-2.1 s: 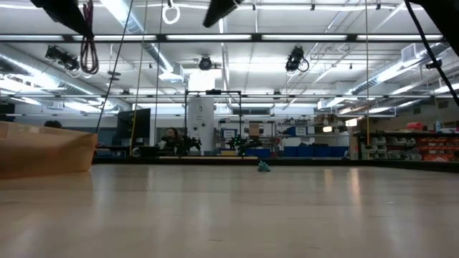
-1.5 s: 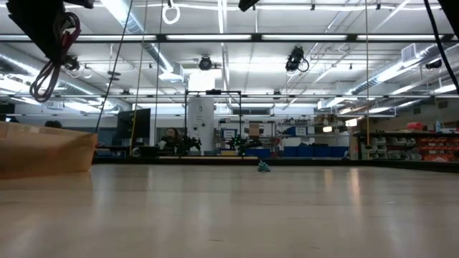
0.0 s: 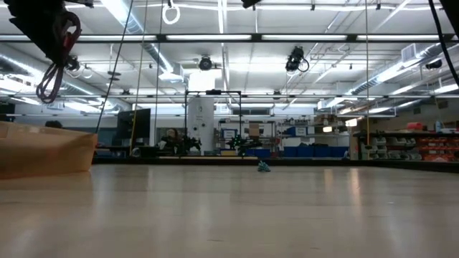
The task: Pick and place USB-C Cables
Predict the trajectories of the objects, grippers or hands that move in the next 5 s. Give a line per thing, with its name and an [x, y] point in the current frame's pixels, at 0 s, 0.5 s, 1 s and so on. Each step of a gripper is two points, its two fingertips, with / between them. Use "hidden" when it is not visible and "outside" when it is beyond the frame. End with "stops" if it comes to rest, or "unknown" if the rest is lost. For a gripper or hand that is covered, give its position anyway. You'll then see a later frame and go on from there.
red coiled USB-C cable: [59, 57] [56, 59] [71, 119] [65, 131] [62, 131] [62, 131] [57, 136] [57, 136] hidden hidden hidden
robot's left gripper: [65, 67]/[63, 67] [61, 69]/[58, 69] [51, 97]/[41, 99] [81, 76]/[68, 78] [112, 85]/[106, 88] [99, 117]/[92, 119] [63, 124]/[52, 124] [84, 118]/[76, 123] [64, 133]/[53, 133] [27, 131]/[13, 126] [162, 79]/[159, 73]
robot's right gripper: [244, 2]/[246, 8] [238, 0]/[240, 5] [239, 1]/[242, 5] [239, 1]/[242, 5] outside/[243, 5] outside/[242, 4] outside/[242, 3] outside/[242, 3] outside/[241, 0] outside/[243, 2] [274, 13]/[275, 18]

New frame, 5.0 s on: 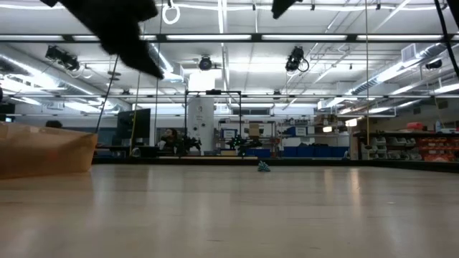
robot's left gripper: [162, 79]/[159, 73] [189, 79]/[193, 73] [200, 93]/[205, 87] [208, 103]/[211, 99] [188, 44]/[190, 39] [173, 39]/[171, 30] [160, 28]/[155, 16] [156, 33]/[149, 21] [153, 29]/[144, 18] [151, 24]/[141, 12] [153, 16]/[143, 3]
robot's right gripper: [274, 13]/[275, 18] [265, 35]/[267, 40] [277, 70]/[279, 71] [266, 85]/[268, 85] [255, 115]/[262, 118] [252, 139]/[260, 142] [260, 153]/[269, 155] [252, 150]/[266, 152] [253, 154]/[270, 155] [254, 170]/[271, 171] [259, 171]/[269, 171]

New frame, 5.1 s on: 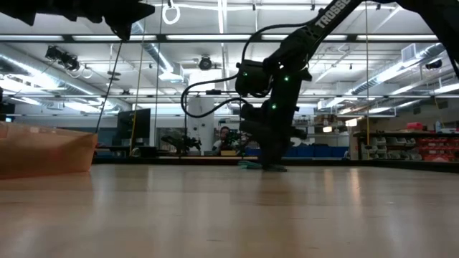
teal coiled USB-C cable: [263, 166] [255, 149] [221, 70] [197, 20] [194, 15] [193, 11] [193, 11] [193, 16] [178, 29] [123, 55] [68, 81]
robot's left gripper: [154, 9]/outside [157, 9]/outside outside outside [179, 22]/[177, 13] [179, 6]/outside [184, 1]/outside [194, 8]/outside [187, 21]/[186, 19] [141, 62]/[141, 62] [75, 86]/[76, 86]
robot's right gripper: [265, 173]/[271, 173] [267, 170]/[268, 170] [227, 67]/[227, 67] [201, 31]/[202, 31] [196, 20]/[196, 20] [193, 15]/[193, 16] [191, 11]/[192, 12] [192, 15]/[193, 16] [195, 23]/[196, 26] [200, 34]/[201, 36] [208, 48]/[208, 50]

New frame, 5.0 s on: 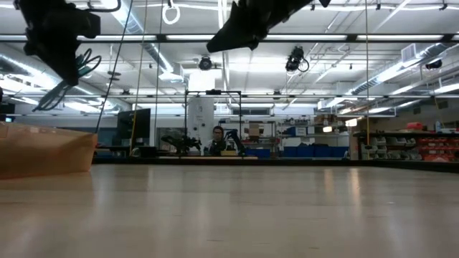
teal coiled USB-C cable: [68, 81] [37, 89] hidden hidden hidden hidden hidden hidden hidden hidden hidden
translucent orange plastic bin: [42, 150] [42, 150] [42, 150] [42, 150] [42, 150] [42, 150] [42, 150] [44, 151] [55, 151] [74, 151] [128, 152]
robot's left gripper: [75, 86]/[76, 86] [32, 91]/[34, 90] [27, 108]/[32, 106] [45, 109]/[56, 104] [63, 108]/[71, 102] [59, 133]/[68, 129] [64, 132]/[73, 129] [50, 141]/[59, 139] [62, 149]/[66, 148] [86, 146]/[86, 146] [132, 150]/[132, 150]
robot's right gripper: [208, 48]/[208, 50] [214, 57]/[214, 59] [216, 55]/[216, 57] [216, 54]/[216, 55] [217, 55]/[218, 57] [217, 52]/[217, 54] [218, 53]/[218, 55] [219, 53]/[219, 55] [220, 53]/[220, 55] [239, 8]/[239, 11] outside

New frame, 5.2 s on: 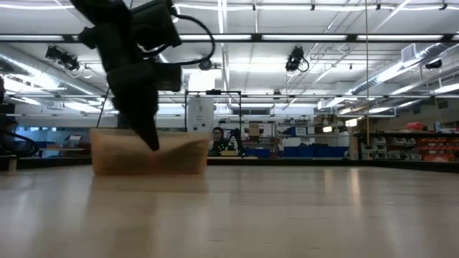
translucent orange plastic bin: [149, 152] [215, 153] [232, 152] [237, 151] stops
robot's left gripper: [155, 149]/[155, 149] [223, 144]/[223, 144] [249, 142]/[249, 142] [247, 143]/[247, 143] [242, 145]/[243, 145] [242, 145]/[242, 145] [241, 145]/[241, 144] [242, 145]/[242, 144] [242, 146]/[242, 145] [244, 145]/[245, 143] [257, 122]/[258, 119]

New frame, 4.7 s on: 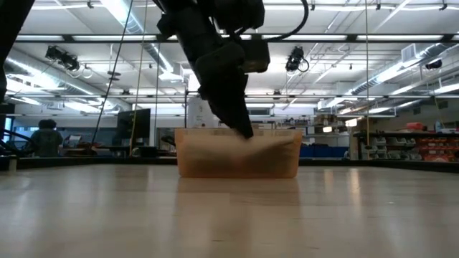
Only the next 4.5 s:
robot's left gripper: [248, 139]/[250, 136] [245, 109]/[245, 107] [220, 47]/[221, 44] [194, 98]/[194, 97] [174, 109]/[174, 109] [158, 124]/[158, 124] [163, 132]/[163, 132] [159, 148]/[159, 148] [167, 153]/[167, 153] [179, 147]/[179, 147]
robot's right gripper: outside outside outside [294, 26]/[294, 26] [318, 84]/[318, 84] [314, 115]/[314, 115] [310, 118]/[310, 118] [304, 122]/[304, 122] [307, 146]/[307, 146] [299, 147]/[299, 147]

